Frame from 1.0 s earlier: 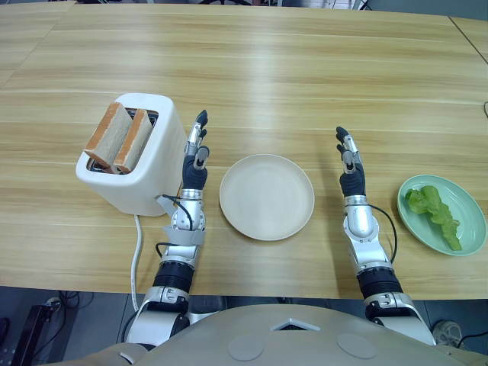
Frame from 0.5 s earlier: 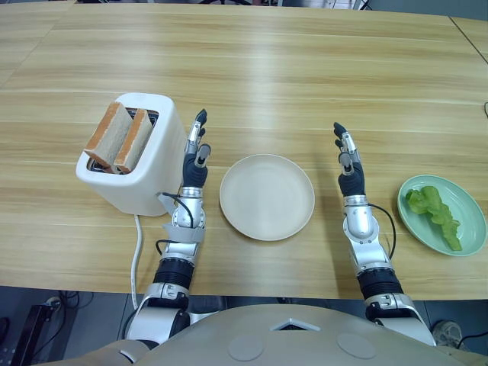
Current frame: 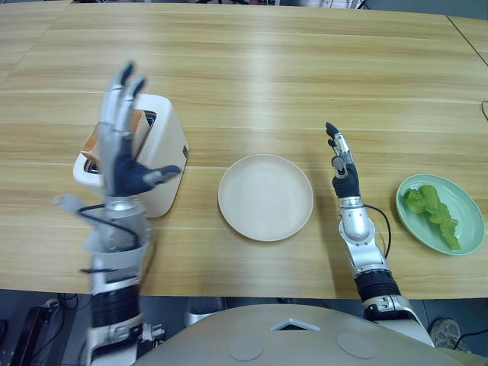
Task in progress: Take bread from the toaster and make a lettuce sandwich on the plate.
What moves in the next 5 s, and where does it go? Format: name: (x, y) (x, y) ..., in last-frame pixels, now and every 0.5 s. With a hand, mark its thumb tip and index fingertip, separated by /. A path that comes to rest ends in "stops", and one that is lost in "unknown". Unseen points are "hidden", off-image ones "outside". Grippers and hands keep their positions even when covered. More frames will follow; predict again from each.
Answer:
slice of white bread: (111, 137) (110, 136) (109, 135) (108, 134) (177, 146) (257, 177) (276, 204) (278, 213) stops
green lettuce leaf: (434, 212) (434, 212) (434, 212) (434, 212) (434, 212) (434, 212) (434, 212) (436, 212) (426, 204) (332, 178) (270, 187)
round beige plate: (266, 197) (266, 197) (266, 197) (266, 197) (266, 197) (266, 197) (269, 200) (273, 205) stops
left robot hand: (179, 170)/(131, 63) (153, 160)/(114, 85) (126, 151)/(98, 108) (100, 141)/(81, 131) (163, 141)/(146, 129) (242, 162)/(232, 147) (263, 187)/(255, 169) (260, 199)/(250, 153) (250, 191)/(235, 136) (236, 188)/(214, 124) (197, 175)/(155, 108)
right robot hand: (335, 159)/(328, 123) (333, 159)/(327, 123) (332, 160)/(327, 123) (331, 160)/(326, 124) (335, 155)/(333, 118) (355, 146)/(358, 107) (415, 174)/(442, 140) (427, 228)/(458, 204) (433, 225)/(444, 211) (350, 192)/(353, 173) (289, 193)/(288, 172)

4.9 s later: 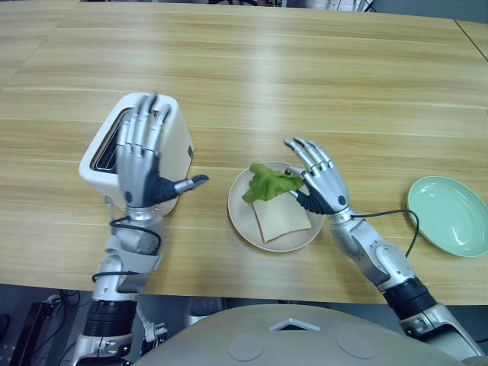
slice of white bread: (280, 213) (280, 213) (280, 213) (280, 213) (280, 213) (280, 213) (279, 212) (271, 207) (265, 200) (263, 194) (260, 188)
slice of white bread: hidden (141, 142) (137, 139) (132, 133) (195, 113) (269, 179) (279, 205) (271, 201) (265, 195) (263, 189) (261, 184)
green lettuce leaf: (271, 184) (269, 201) (268, 204) (268, 204) (268, 204) (268, 204) (267, 203) (259, 198) (250, 192) (244, 185) (238, 179)
round beige plate: (275, 206) (275, 206) (275, 206) (275, 206) (275, 206) (275, 206) (273, 205) (267, 200) (261, 194) (257, 188) (253, 183)
left robot hand: (208, 178)/(169, 106) (154, 167)/(101, 114) (135, 154)/(107, 133) (126, 141)/(108, 129) (176, 122)/(157, 108) (250, 174)/(239, 162) (262, 194)/(256, 183) (258, 196)/(249, 181) (254, 202)/(245, 186) (252, 218)/(246, 206) (250, 234)/(248, 226)
right robot hand: (290, 190)/(287, 171) (287, 208)/(289, 175) (301, 225)/(305, 180) (301, 223)/(308, 170) (302, 223)/(312, 166) (298, 237)/(305, 173) (287, 259)/(283, 196) (273, 261)/(264, 207) (265, 256)/(257, 214) (269, 247)/(264, 220) (273, 239)/(272, 226)

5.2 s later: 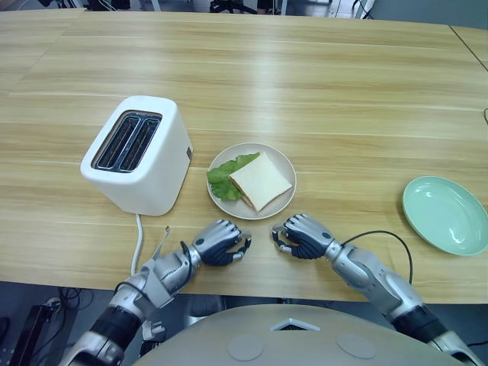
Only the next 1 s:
slice of white bread: (259, 185) (266, 160) (271, 140)
slice of white bread: (261, 181) (266, 157) (271, 137)
green lettuce leaf: (236, 176) (244, 151) (251, 130)
round beige plate: (252, 181) (258, 155) (264, 134)
left robot hand: (249, 240)/(249, 234) (254, 205)/(254, 199) (258, 178)/(258, 172)
right robot hand: (274, 236)/(274, 228) (270, 200)/(270, 193) (266, 172)/(267, 165)

